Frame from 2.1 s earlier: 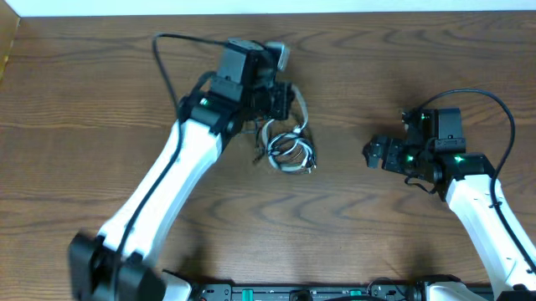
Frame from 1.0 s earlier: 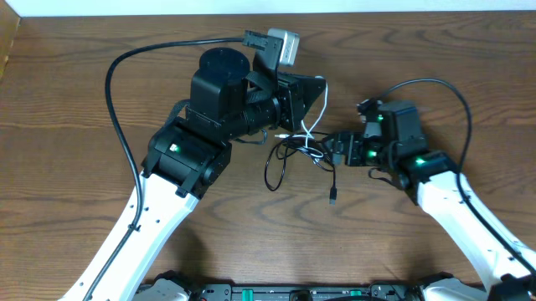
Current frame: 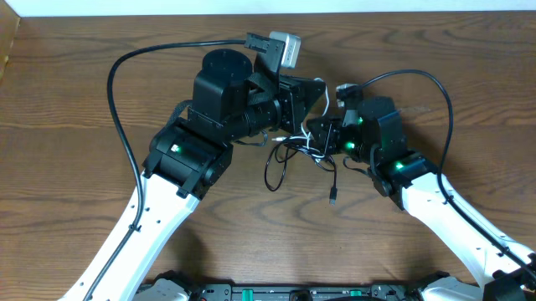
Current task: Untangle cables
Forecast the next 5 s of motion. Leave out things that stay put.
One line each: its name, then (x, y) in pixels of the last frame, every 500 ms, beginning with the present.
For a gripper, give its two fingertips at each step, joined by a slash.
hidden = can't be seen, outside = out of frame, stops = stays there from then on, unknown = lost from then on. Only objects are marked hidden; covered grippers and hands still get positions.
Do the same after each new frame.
white cable: (309, 130) (308, 147) (308, 164) (307, 181) (307, 181) (308, 183) (319, 189) (324, 173) (327, 167) (318, 173) (303, 176)
black cable: (301, 159) (303, 162) (306, 164) (309, 167) (309, 167) (310, 169) (321, 175) (319, 163) (319, 159) (312, 165) (301, 166)
robot's left gripper: (322, 86)/(323, 86) (304, 85)/(311, 86) (271, 116)/(299, 119) (270, 132)/(297, 133) (277, 145)/(302, 146) (281, 156)/(303, 156) (309, 162)/(311, 162) (311, 130)/(313, 130) (324, 135)/(325, 135) (322, 149)/(323, 149) (301, 142)/(303, 142)
robot's right gripper: (308, 123)/(312, 123) (315, 140)/(315, 140) (343, 157)/(343, 157) (351, 157)/(360, 158) (360, 169)/(373, 171) (359, 169)/(375, 172) (360, 171)/(376, 174) (347, 142)/(371, 145) (342, 132)/(365, 135) (333, 137)/(356, 141) (319, 157)/(342, 155)

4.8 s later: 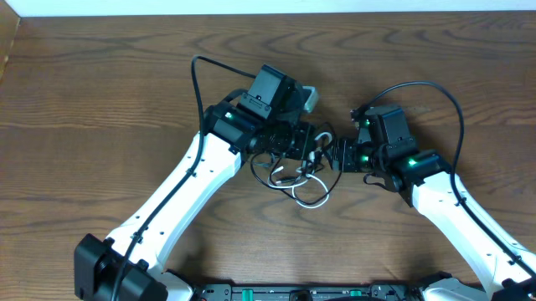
white cable: (304, 176) (302, 176) (342, 172) (344, 168) (334, 166) (328, 165) (329, 170) (330, 172) (331, 174) (330, 174) (323, 174)
black cable: (301, 166) (301, 166) (336, 152) (333, 154) (326, 149) (326, 150) (330, 157) (333, 163) (336, 167) (336, 167) (332, 164)
robot's left gripper: (313, 147)/(314, 147) (311, 147)/(313, 148) (312, 147)/(313, 147) (284, 140)/(286, 140) (256, 137)/(274, 136) (270, 154)/(288, 154) (269, 162)/(290, 162) (283, 171)/(306, 170) (287, 177)/(308, 175) (307, 178)/(308, 178) (311, 152)/(312, 152)
robot's right gripper: (325, 151)/(348, 152) (317, 142)/(343, 136) (370, 153)/(376, 154) (371, 163)/(371, 163) (344, 156)/(344, 156) (325, 140)/(325, 140) (354, 168)/(364, 170) (359, 168)/(377, 172) (344, 169)/(365, 173) (341, 169)/(364, 174) (329, 163)/(352, 166)

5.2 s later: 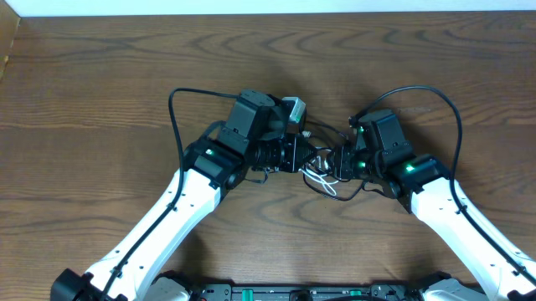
white cable: (319, 174) (317, 186) (306, 183) (312, 176) (296, 176) (280, 176) (273, 173) (270, 168) stops
black cable: (331, 162) (332, 168) (325, 171) (327, 162) (311, 159) (295, 155) (287, 150) (283, 145) stops
robot's left gripper: (314, 152)/(315, 152) (327, 152)/(328, 152) (313, 149)/(314, 149) (332, 134)/(333, 135) (292, 143)/(293, 143) (265, 144)/(266, 144) (266, 135)/(268, 135) (276, 125)/(277, 124) (226, 135)/(248, 120) (223, 155)/(242, 144) (248, 156)/(263, 148)
robot's right gripper: (328, 158)/(345, 160) (330, 158)/(343, 159) (320, 162)/(340, 163) (324, 162)/(343, 162) (350, 161)/(350, 161) (325, 163)/(340, 163) (289, 179)/(309, 170) (284, 179)/(302, 169) (304, 177)/(323, 171) (309, 174)/(329, 170) (310, 174)/(329, 171)

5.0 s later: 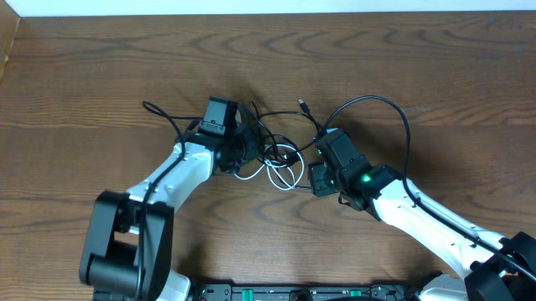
white cable: (273, 166) (276, 168) (280, 169) (282, 170) (284, 170) (281, 171) (285, 168) (301, 177) (324, 190) (315, 189) (306, 191)
black cable: (281, 142) (284, 143) (286, 143) (287, 144) (293, 144) (291, 140) (291, 140) (303, 144) (323, 149) (314, 152) (307, 156)
robot's left gripper: (248, 156)/(263, 148) (257, 159)/(265, 155) (265, 158)/(270, 155) (268, 152)/(272, 150) (276, 147)/(277, 147) (287, 131)/(288, 130) (296, 126)/(297, 125) (309, 119)/(310, 118) (288, 143)/(289, 143) (256, 147)/(257, 146) (265, 176)/(269, 175)
robot's right gripper: (310, 174)/(329, 171) (309, 175)/(327, 172) (309, 177)/(327, 173) (309, 177)/(327, 174) (312, 169)/(329, 169) (298, 150)/(314, 151) (293, 152)/(309, 152) (312, 162)/(327, 164) (364, 182)/(375, 185) (334, 174)/(334, 174) (321, 178)/(330, 177)

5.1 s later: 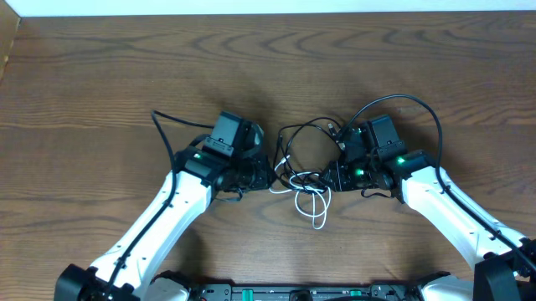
white cable: (306, 191) (307, 192) (309, 188) (310, 184) (310, 180) (311, 179) (312, 178) (313, 175) (316, 168) (318, 163) (316, 164)
black cable: (307, 157) (308, 157) (311, 152) (314, 149) (316, 146) (318, 145) (320, 144) (320, 143) (319, 146) (319, 149) (322, 152)
robot's left gripper: (265, 179)/(275, 178) (284, 188)/(295, 186) (287, 189)/(298, 186) (287, 183)/(297, 180) (294, 172)/(305, 167) (301, 166)/(312, 161) (308, 163)/(310, 162) (301, 176)/(302, 176) (301, 174)/(302, 174) (316, 159)/(330, 154) (318, 156)/(326, 153)
robot's right gripper: (321, 178)/(330, 177) (328, 178)/(328, 178) (334, 171)/(334, 171) (331, 164)/(331, 164) (330, 164)/(330, 164) (329, 164)/(329, 164) (327, 165)/(327, 165) (317, 139)/(317, 139) (330, 128)/(330, 128) (326, 138)/(326, 138) (326, 139)/(326, 139)

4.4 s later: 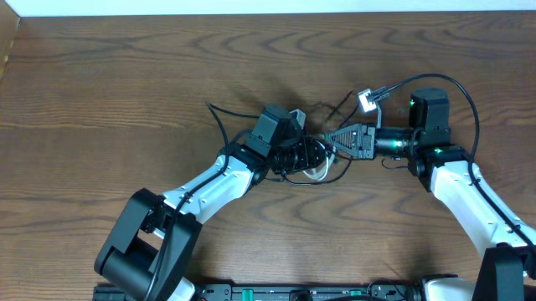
white cable: (318, 163) (316, 164) (314, 164) (315, 166) (325, 174) (333, 179) (333, 181) (331, 181) (326, 178) (321, 176) (308, 168)
black cable: (319, 149) (321, 152) (323, 154) (327, 157) (340, 158) (347, 159) (345, 159) (342, 159) (338, 159) (335, 158) (322, 157)
robot's left gripper: (315, 160)/(328, 155) (317, 157)/(328, 153) (320, 154)/(321, 153) (295, 171)/(296, 170) (282, 175)/(283, 174) (306, 171)/(307, 170) (308, 168)/(323, 167) (315, 176)/(330, 177) (324, 185)/(326, 186) (305, 180)/(306, 180) (250, 150)/(251, 149)
robot's right gripper: (326, 138)/(326, 138) (326, 139)/(326, 139) (325, 140)/(325, 140) (339, 149)/(339, 149) (386, 175)/(398, 183) (362, 163)/(377, 169) (358, 182)/(378, 184) (349, 171)/(365, 168) (342, 178)/(353, 177) (366, 181)/(366, 181) (383, 183)/(383, 183)

